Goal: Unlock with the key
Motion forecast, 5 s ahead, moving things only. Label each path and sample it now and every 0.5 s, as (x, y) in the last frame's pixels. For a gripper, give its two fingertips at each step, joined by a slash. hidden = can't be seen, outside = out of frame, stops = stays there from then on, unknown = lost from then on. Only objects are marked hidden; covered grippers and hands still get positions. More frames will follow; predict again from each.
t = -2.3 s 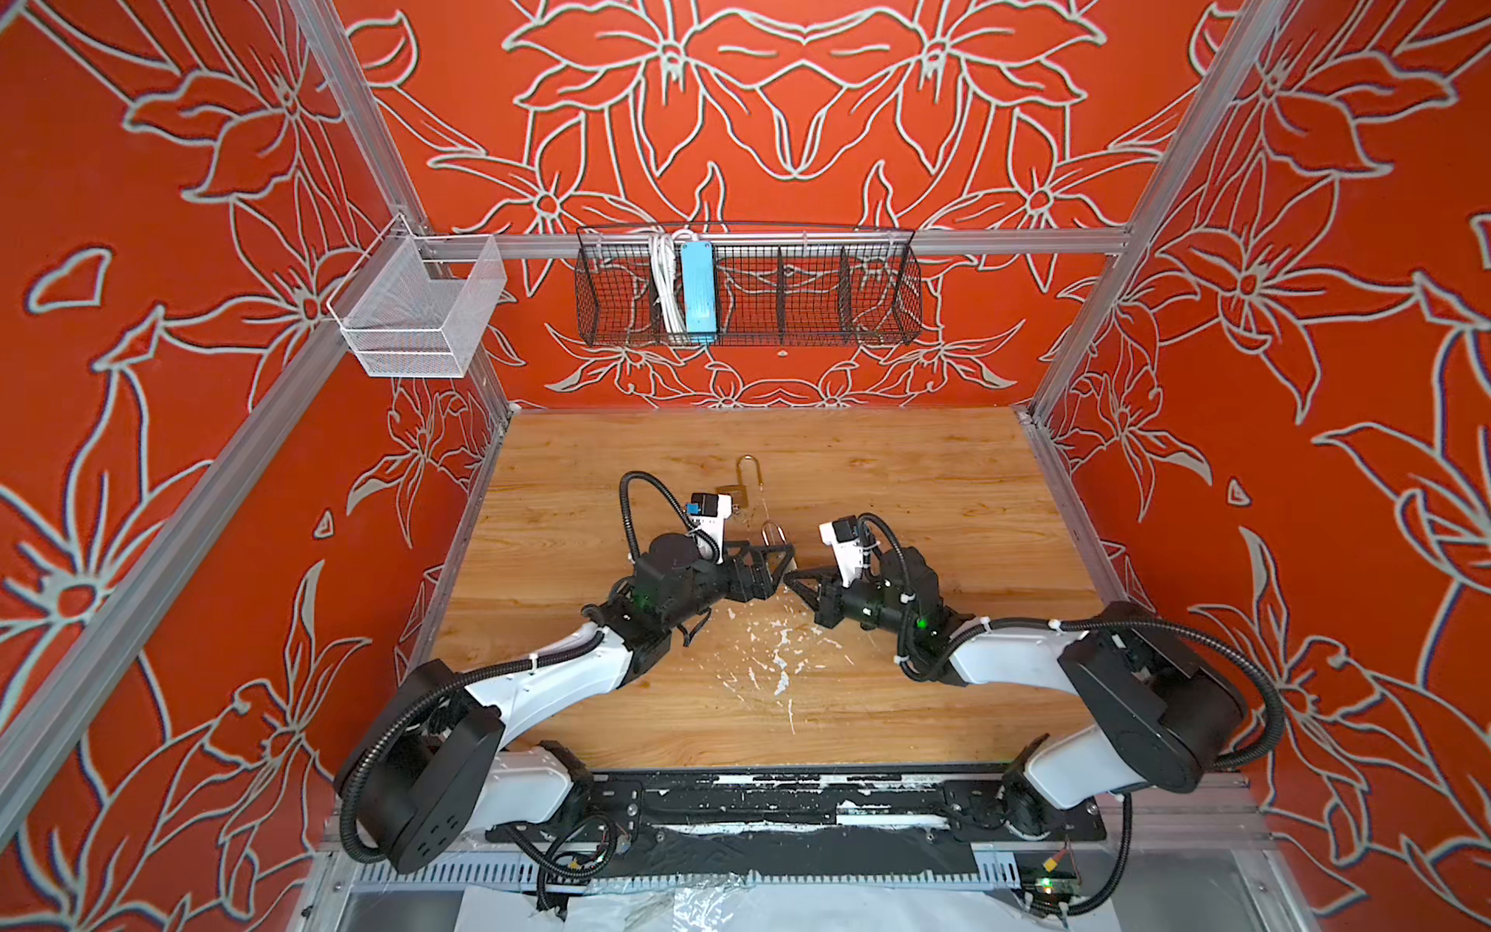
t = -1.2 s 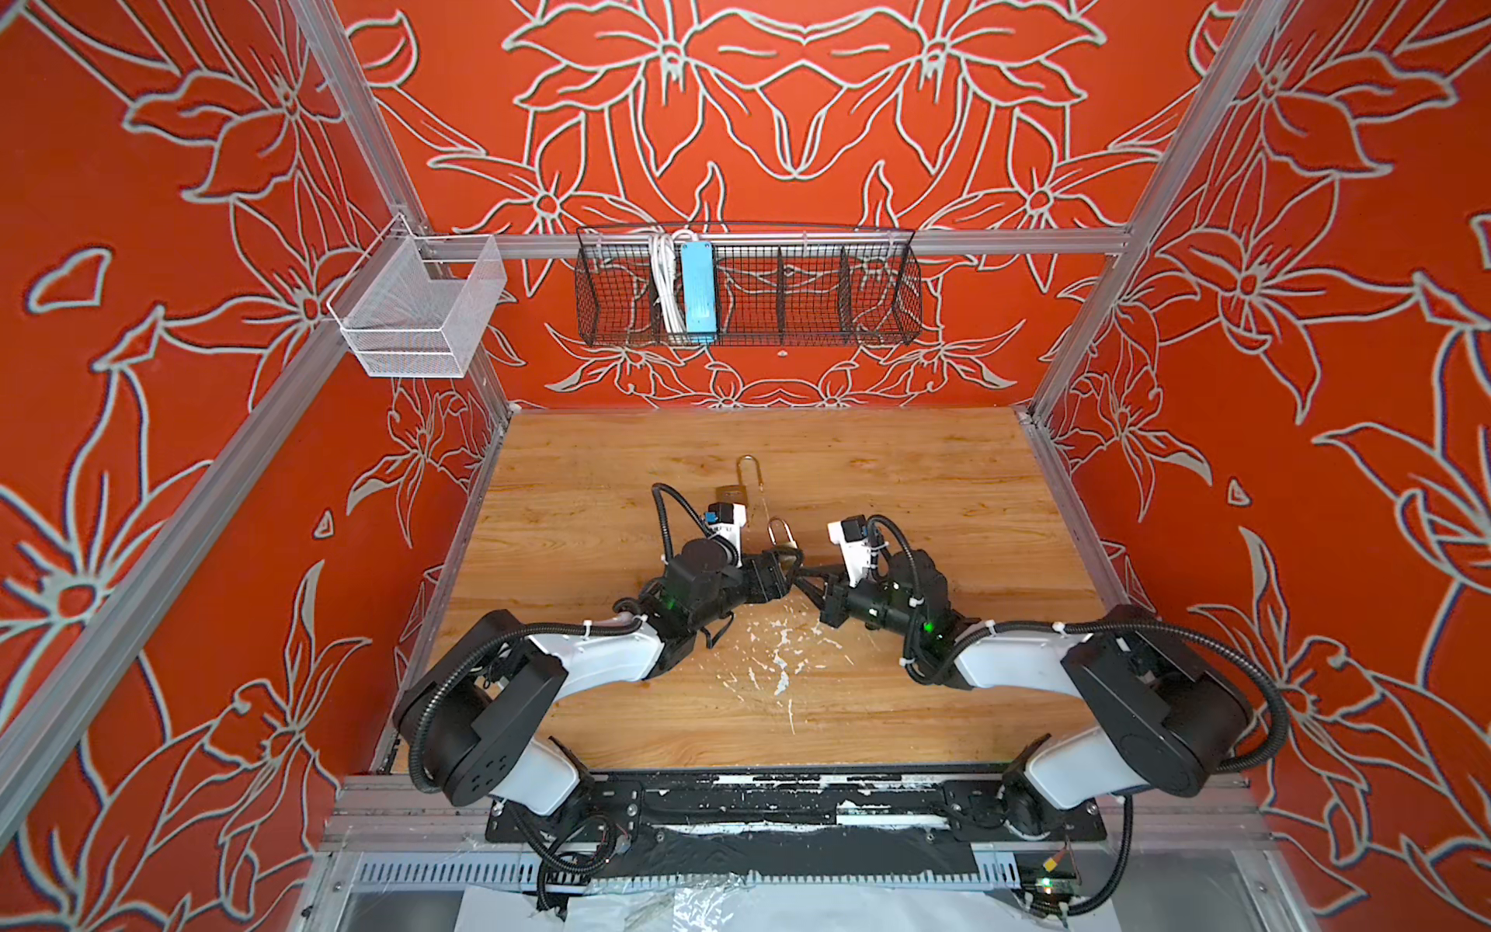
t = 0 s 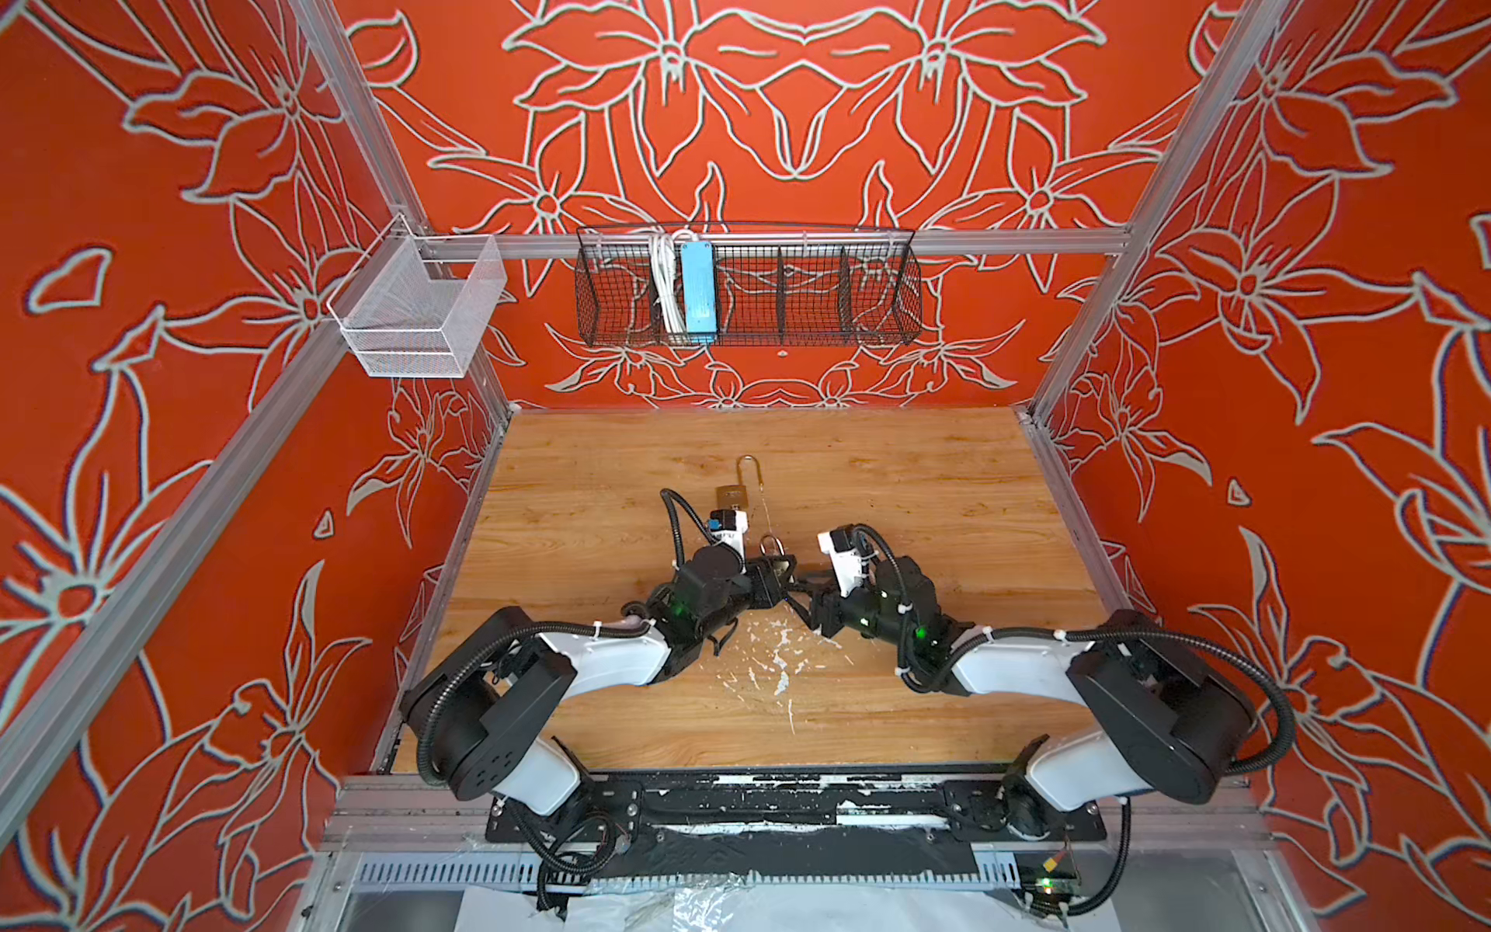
small brass padlock: (776, 557) (784, 557) (791, 564) (798, 577) (801, 586) (799, 584) (794, 581) (796, 583) (799, 585) (797, 580) hidden
robot's left gripper: (772, 562)/(794, 561) (754, 553)/(775, 552) (799, 585)/(812, 598) (807, 589)/(817, 603) (807, 585)/(817, 600) (805, 582)/(816, 597) (798, 577)/(808, 593) (798, 580)/(808, 596) (806, 587)/(814, 602) (794, 575)/(811, 588) (749, 548)/(775, 557)
robot's right gripper: (780, 588)/(797, 577) (823, 560)/(852, 547) (835, 553)/(854, 545) (816, 556)/(828, 544) (793, 568)/(801, 555) (796, 565)/(805, 550) (794, 570)/(801, 554) (794, 572)/(798, 556) (794, 572)/(798, 557) (811, 556)/(831, 546) (820, 561)/(845, 553)

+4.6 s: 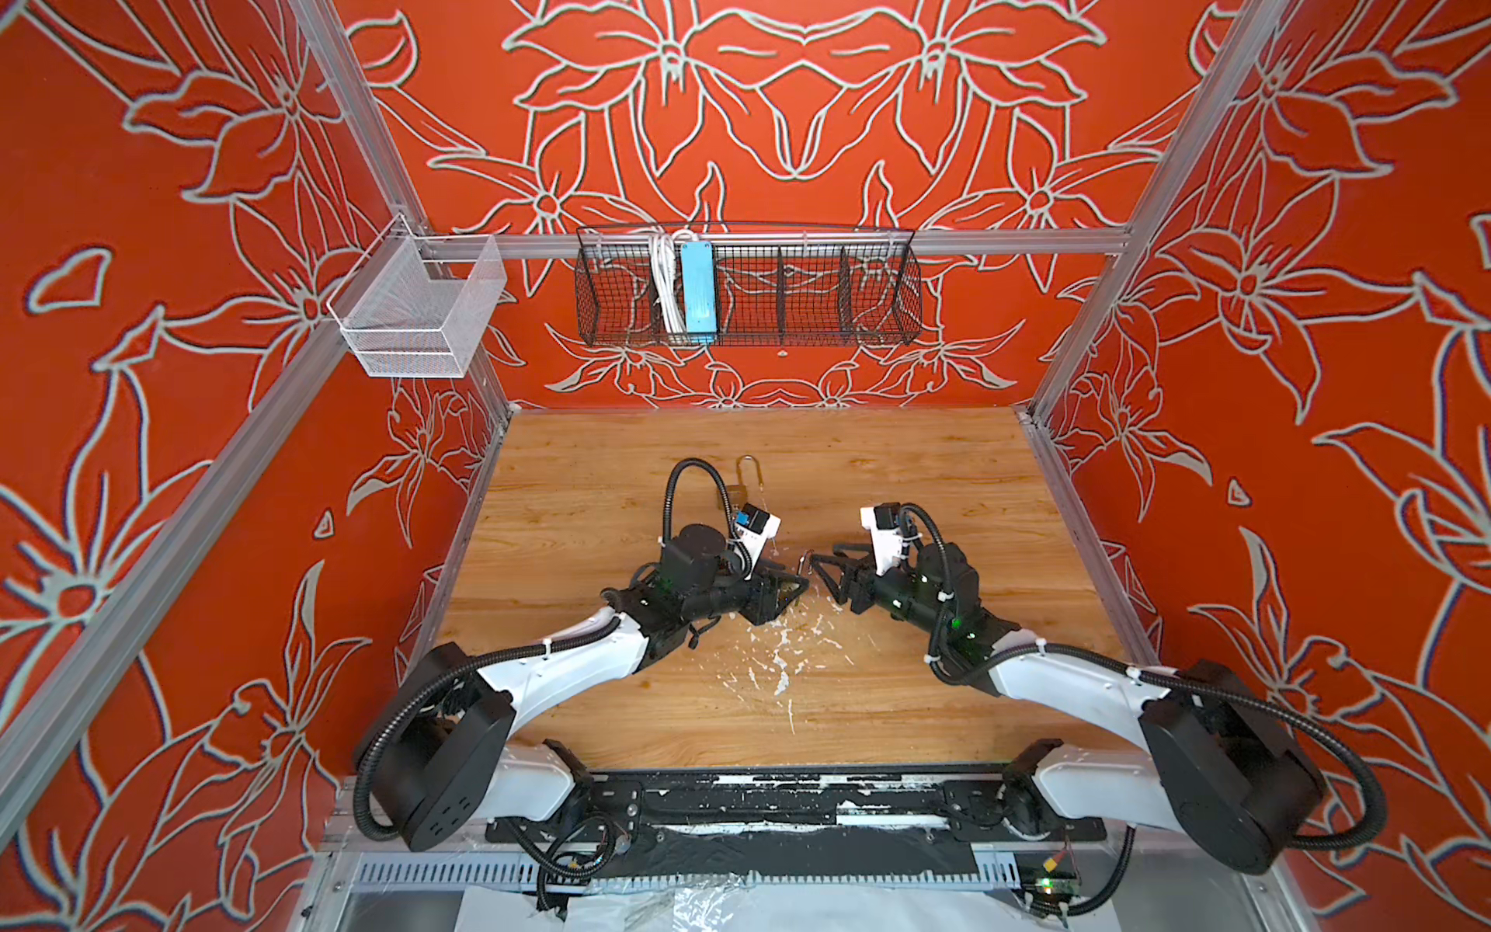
small brass padlock: (792, 580) hidden hidden hidden hidden (671, 508) (720, 494) (700, 499) (680, 504) (662, 508) (654, 508)
robot's left gripper: (786, 571)/(805, 584) (742, 551)/(767, 560) (723, 547)/(748, 553) (688, 514)/(713, 514) (656, 504)/(679, 501) (661, 514)/(684, 508) (715, 496)/(734, 489) (712, 504)/(730, 496) (689, 509)/(709, 502) (645, 514)/(669, 511) (632, 515)/(655, 511)

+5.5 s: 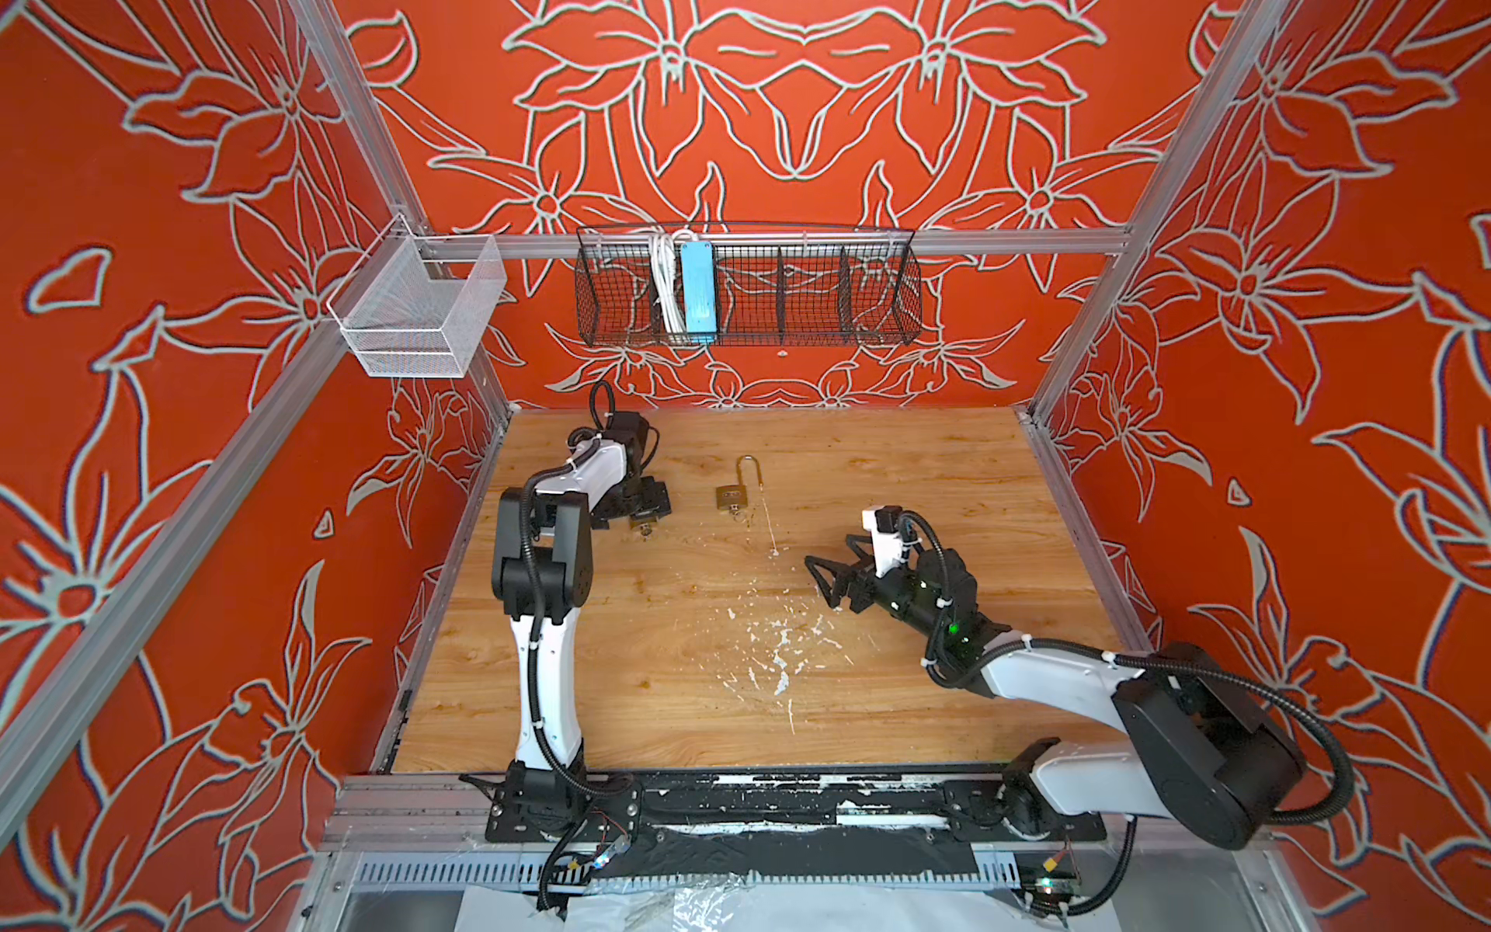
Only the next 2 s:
robot's left gripper: (609, 524)/(658, 514) (580, 542)/(642, 529) (548, 583)/(607, 569) (565, 549)/(622, 541) (575, 559)/(630, 555)
robot's right gripper: (807, 559)/(846, 539) (890, 529)/(946, 525) (963, 550)/(1027, 559) (937, 547)/(994, 546) (937, 544)/(994, 543)

